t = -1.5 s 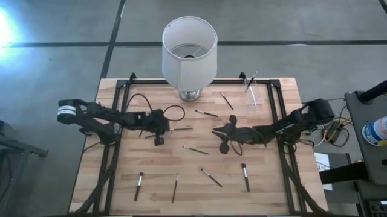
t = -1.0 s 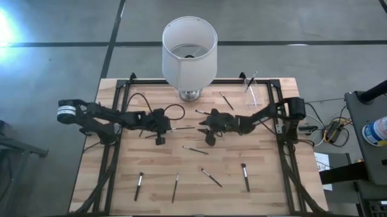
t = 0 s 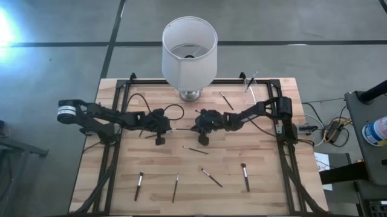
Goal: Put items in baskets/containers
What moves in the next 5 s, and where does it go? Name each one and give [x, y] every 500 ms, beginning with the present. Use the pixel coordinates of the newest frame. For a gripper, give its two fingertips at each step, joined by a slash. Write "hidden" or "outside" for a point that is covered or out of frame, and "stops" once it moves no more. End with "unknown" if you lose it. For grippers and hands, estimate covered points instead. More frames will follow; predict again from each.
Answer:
thin black makeup brush: [182, 129] [182, 129] [183, 129] [182, 125] [182, 121] stops
robot's left gripper: [171, 129]/[171, 129] [172, 130]/[172, 130] [172, 130]/[172, 130] [173, 125]/[173, 127] [168, 121]/[168, 123] [172, 116]/[172, 118] [177, 115]/[177, 118] [180, 118]/[180, 119] [182, 117]/[181, 120] [182, 117]/[181, 119] [186, 118]/[186, 119]
robot's right gripper: [191, 129]/[191, 129] [192, 131]/[193, 129] [193, 130]/[193, 130] [194, 129]/[194, 129] [195, 123]/[195, 123] [188, 123]/[188, 123] [187, 123]/[187, 123] [187, 124]/[187, 123] [187, 122]/[187, 121] [187, 122]/[187, 122] [189, 122]/[190, 118]

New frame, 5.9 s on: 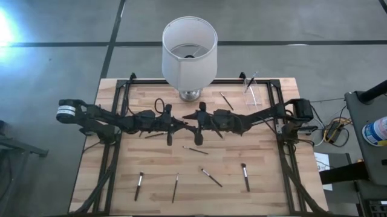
thin black makeup brush: [181, 121] [180, 121] [197, 106] [219, 92] [236, 87] [250, 83] [249, 83] [250, 83] hidden [251, 81] [251, 81]
robot's left gripper: [188, 124]/[188, 125] [187, 123]/[188, 125] [184, 122]/[184, 126] [179, 123]/[179, 123] [179, 123]/[179, 123] [179, 123]/[179, 123] [179, 123]/[179, 123] [179, 123]/[179, 123] [179, 126]/[179, 126] [174, 141]/[174, 141] [175, 161]/[176, 163]
robot's right gripper: [181, 125]/[182, 118] [181, 122]/[181, 122] [194, 109]/[195, 109] [241, 68]/[241, 68] [252, 65]/[252, 65] [253, 68]/[253, 68] [251, 72]/[252, 72] [251, 69]/[255, 70] [242, 78]/[242, 78] [235, 105]/[235, 105] [232, 116]/[232, 116]

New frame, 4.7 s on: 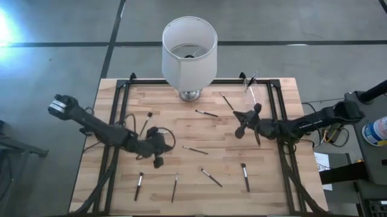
robot's left gripper: [171, 149]/[171, 149] [177, 163]/[179, 167] [177, 171]/[180, 175] [176, 171]/[179, 175] [175, 172]/[178, 176] [170, 172]/[171, 174] [165, 173]/[165, 175] [166, 189]/[166, 191] [162, 188]/[162, 192] [160, 190]/[161, 195] [158, 192]/[158, 193]

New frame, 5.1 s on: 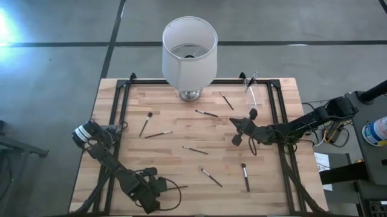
thin black makeup brush: [172, 189] [171, 189] [187, 171] [195, 161] [197, 159] [197, 159] [198, 158] [198, 157] [202, 144] [197, 127] [195, 132]
robot's left gripper: [157, 193]/[157, 193] [162, 189]/[162, 189] [178, 171]/[178, 171] [184, 162]/[184, 162] [186, 161]/[186, 161] [186, 161]/[186, 161] [187, 162]/[187, 162] [186, 156]/[186, 159] [176, 143]/[176, 146] [183, 136]/[183, 137] [191, 137]/[191, 139]
robot's right gripper: [229, 119]/[229, 119] [225, 130]/[225, 130] [218, 142]/[218, 139] [208, 157]/[208, 149] [209, 160]/[209, 154] [208, 158]/[208, 157] [209, 159]/[209, 159] [210, 156]/[210, 156] [210, 145]/[210, 145] [205, 131]/[205, 131] [203, 134]/[203, 134]

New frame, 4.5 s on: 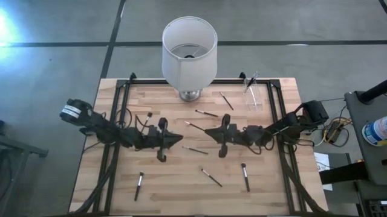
thin black makeup brush: [197, 127] [195, 132] [194, 135] [193, 137] [193, 139] [192, 140] [191, 140] stops
robot's left gripper: [183, 136]/[183, 137] [191, 137]/[191, 139] [193, 133]/[193, 136] [193, 135]/[193, 137] [198, 138]/[197, 141] [196, 140]/[196, 143] [193, 141]/[193, 142] [197, 137]/[197, 138] stops
robot's right gripper: [205, 131]/[205, 131] [203, 134]/[203, 134] [203, 138]/[203, 138] [203, 140]/[203, 139] [203, 139]/[203, 138] [195, 143]/[195, 143] [197, 144]/[197, 144] [199, 138]/[200, 135] [202, 143]/[203, 137] [190, 142]/[191, 134] [189, 137]/[189, 137]

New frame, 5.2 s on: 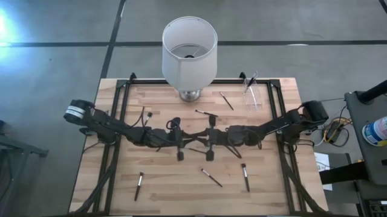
thin black makeup brush: [190, 137] [207, 117] [224, 97] [244, 82] [249, 80] stops
robot's left gripper: [197, 136]/[197, 137] [187, 129]/[187, 130] [186, 127]/[186, 127] [186, 128]/[186, 128] [186, 128]/[186, 128] [186, 129]/[186, 129] [186, 129]/[186, 129] [186, 129]/[186, 129] [182, 133]/[182, 133] stops
robot's right gripper: [191, 135]/[191, 135] [212, 109]/[212, 109] [227, 98]/[227, 98] [250, 76]/[250, 76] [251, 74]/[251, 74] [250, 76]/[251, 76] [251, 74]/[255, 73] [253, 67]/[256, 66] [242, 80]/[242, 80] [231, 105]/[231, 105] [223, 94]/[224, 94]

